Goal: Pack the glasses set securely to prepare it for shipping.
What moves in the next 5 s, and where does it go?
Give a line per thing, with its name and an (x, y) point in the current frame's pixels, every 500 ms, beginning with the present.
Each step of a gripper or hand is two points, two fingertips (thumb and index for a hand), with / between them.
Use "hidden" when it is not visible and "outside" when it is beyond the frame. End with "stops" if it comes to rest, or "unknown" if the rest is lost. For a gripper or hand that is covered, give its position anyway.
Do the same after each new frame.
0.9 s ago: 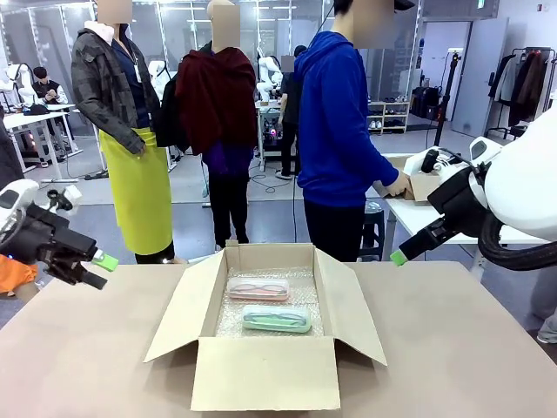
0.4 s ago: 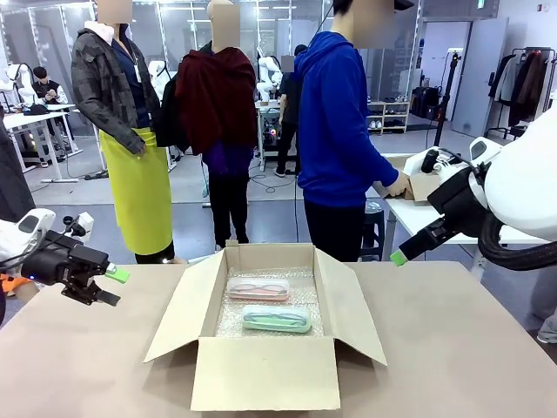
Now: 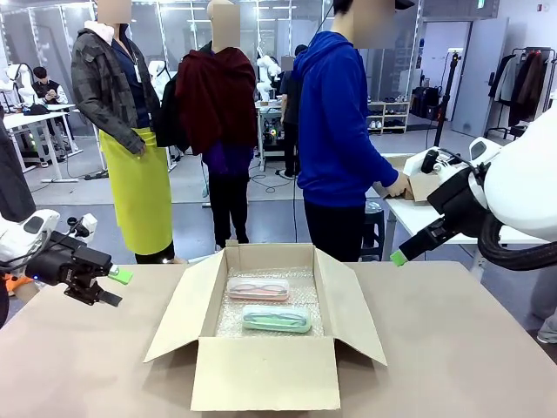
cardboard box holding glasses cases: (266, 317) (266, 317) (266, 317) (266, 317) (266, 317) (266, 317) (268, 318) (269, 318) (244, 320) (148, 318) (95, 314)
pink glasses case: (259, 289) (259, 289) (259, 289) (259, 289) (259, 289) (259, 289) (259, 289) (260, 289) (241, 292) (155, 290) (108, 286)
green glasses case: (277, 319) (277, 319) (277, 319) (277, 319) (277, 319) (277, 319) (278, 319) (279, 319) (257, 322) (162, 320) (111, 315)
empty cardboard box lined with bubble wrap: (416, 177) (416, 177) (416, 177) (416, 177) (416, 177) (416, 177) (416, 177) (416, 177) (416, 177) (415, 172) (413, 162)
hand on the left: (407, 178)/(412, 192) (407, 178)/(412, 192) (407, 178)/(412, 192) (407, 178)/(412, 192) (407, 178)/(412, 192) (407, 178)/(412, 192) (407, 178)/(412, 192) (407, 178)/(412, 192) (407, 177)/(411, 192) (402, 170)/(406, 186) (391, 163)/(393, 176)
robot's left gripper: (129, 283)/(120, 303) (147, 281)/(135, 303) (160, 297)/(149, 323) (167, 302)/(159, 332) (178, 307)/(174, 325) (171, 299)/(170, 311) (176, 305)/(176, 306) (176, 305)/(176, 306) (151, 304)/(151, 305) (45, 300)/(45, 301) outside

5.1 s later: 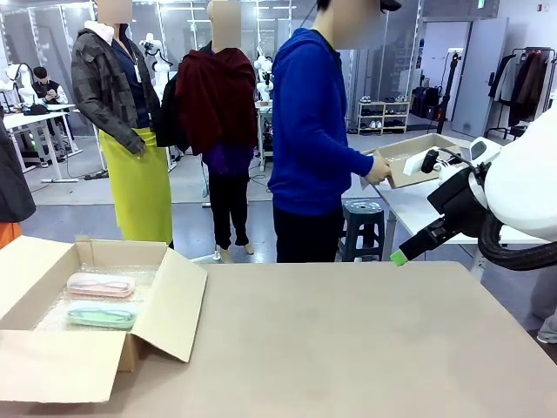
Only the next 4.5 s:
empty cardboard box lined with bubble wrap: (413, 160) (380, 157) (376, 168) (372, 180) (338, 219) (297, 266) (271, 297) (270, 303) (269, 309) (269, 311)
hand on the left: (388, 161)/(390, 174) (340, 156)/(341, 169) (322, 169)/(325, 184) (304, 182)/(308, 198) (279, 198)/(277, 211) (253, 215)/(243, 223) (237, 229)/(223, 235) (235, 237)/(224, 245) (233, 245)/(224, 255) (280, 247)/(273, 259)
hand on the right: outside (393, 125)/(397, 132) outside outside outside outside (317, 235)/(329, 235) (334, 236)/(342, 239) (351, 238)/(354, 243) (357, 224)/(358, 230)
robot's left gripper: outside outside outside outside (83, 262)/(84, 244) (104, 273)/(103, 250) stops

